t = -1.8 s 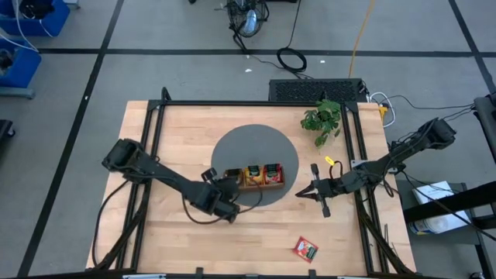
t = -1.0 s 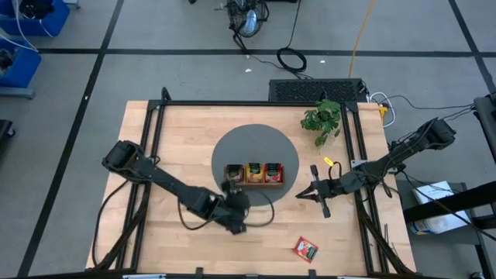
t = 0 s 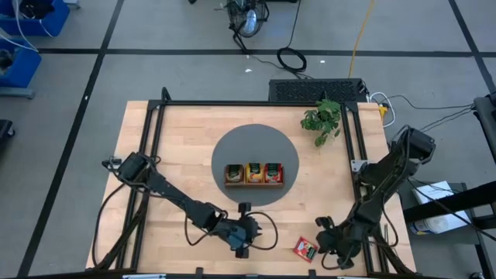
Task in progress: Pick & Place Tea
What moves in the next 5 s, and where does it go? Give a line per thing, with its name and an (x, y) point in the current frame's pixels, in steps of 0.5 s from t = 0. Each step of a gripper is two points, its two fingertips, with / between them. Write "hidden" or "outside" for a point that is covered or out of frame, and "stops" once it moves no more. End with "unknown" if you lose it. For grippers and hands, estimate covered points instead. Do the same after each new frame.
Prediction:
red tea packet: (305, 250) (303, 245) (297, 238) (288, 227) (282, 226) (283, 225) (285, 223) (286, 223) (286, 225) (286, 230) (287, 234)
robot's left gripper: (263, 230)/(263, 234) (262, 231)/(261, 235) (264, 228)/(264, 232) (266, 230)/(266, 234) (271, 230)/(271, 234) (276, 233)/(276, 237) (278, 224)/(278, 228) (278, 223)/(278, 227) (277, 220)/(277, 224) stops
robot's right gripper: (320, 256)/(320, 256) (312, 248)/(312, 248) (304, 230)/(304, 230) (292, 222)/(292, 222) (283, 226)/(283, 226) (286, 219)/(286, 219) (296, 223)/(296, 223) (298, 219)/(299, 213) (292, 224)/(294, 219) stops

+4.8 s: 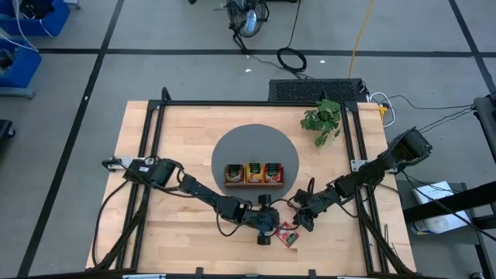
red tea packet: (287, 234) (287, 234) (287, 234) (286, 231) (285, 227) (284, 228) (283, 226) (282, 226) (281, 226) (286, 222) (291, 219)
robot's left gripper: (277, 219)/(277, 223) (274, 228)/(274, 232) (275, 222)/(275, 226) (275, 221)/(275, 225) (277, 231)/(276, 235) (279, 224)/(279, 228) (278, 227)/(277, 231) (279, 233)/(278, 237) (282, 235)/(281, 239) (278, 220)/(277, 224) (278, 219)/(278, 222)
robot's right gripper: (293, 224)/(294, 220) (299, 237)/(299, 235) (295, 251)/(295, 251) (296, 233)/(296, 233) (295, 221)/(295, 221) (294, 222)/(294, 222) (291, 216)/(291, 216) (284, 214)/(284, 214) (282, 221)/(282, 221) (294, 225)/(294, 225) (301, 225)/(301, 224)

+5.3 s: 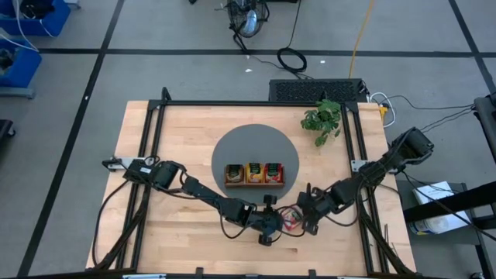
robot's left gripper: (278, 219)/(277, 222) (279, 219)/(278, 223) (279, 219)/(279, 222) (267, 222)/(267, 226) (268, 228)/(268, 232) (287, 237)/(286, 241) (291, 229)/(290, 233) (291, 229)/(290, 232) (293, 228)/(292, 231) (294, 234)/(293, 237) (290, 240)/(288, 243)
robot's right gripper: (302, 219)/(304, 214) (297, 223)/(298, 219) (302, 219)/(302, 219) (300, 214)/(300, 214) (303, 207)/(303, 207) (306, 208)/(307, 207) (304, 213)/(305, 209) (301, 217)/(303, 213) (301, 223)/(302, 218) stops

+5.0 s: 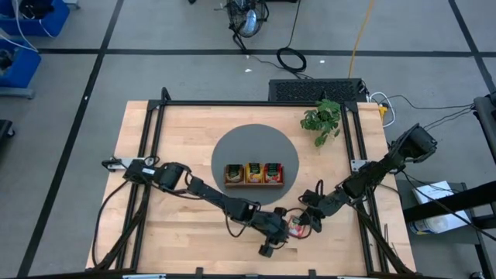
red tea packet: (296, 226) (299, 220) (300, 218) (294, 215) (279, 181) (272, 174) (271, 173) stops
robot's left gripper: (290, 240)/(288, 243) (292, 227)/(291, 230) (292, 225)/(291, 228) (277, 234)/(276, 238) (262, 243)/(261, 247) (259, 240)/(259, 244) stops
robot's right gripper: (300, 225)/(300, 220) (299, 224)/(300, 219) (298, 218)/(298, 217) (293, 218)/(293, 218) (284, 182)/(284, 182) (274, 172)/(274, 172) (270, 171)/(270, 171) (266, 173)/(266, 173) (266, 169)/(267, 169) (268, 175)/(268, 173) (265, 173)/(266, 165)

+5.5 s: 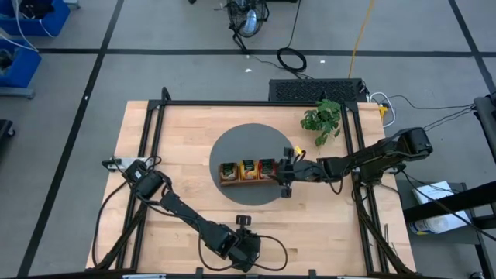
robot's left gripper: (254, 238)/(254, 242) (254, 238)/(254, 242) (254, 238)/(254, 242) (254, 238)/(254, 242) (255, 238)/(254, 241) (253, 234)/(253, 237) (251, 228)/(251, 232) (215, 186)/(216, 189) (218, 184)/(218, 185) (200, 169)/(200, 169) (197, 169)/(197, 169)
robot's right gripper: (266, 173)/(267, 166) (267, 170)/(268, 167) (268, 171)/(268, 171) (270, 171)/(270, 171) (269, 173)/(270, 171) (267, 176)/(269, 168) (271, 182)/(272, 173) (294, 176)/(294, 175) (302, 169)/(302, 169) (304, 167)/(304, 167) (308, 163)/(308, 163)

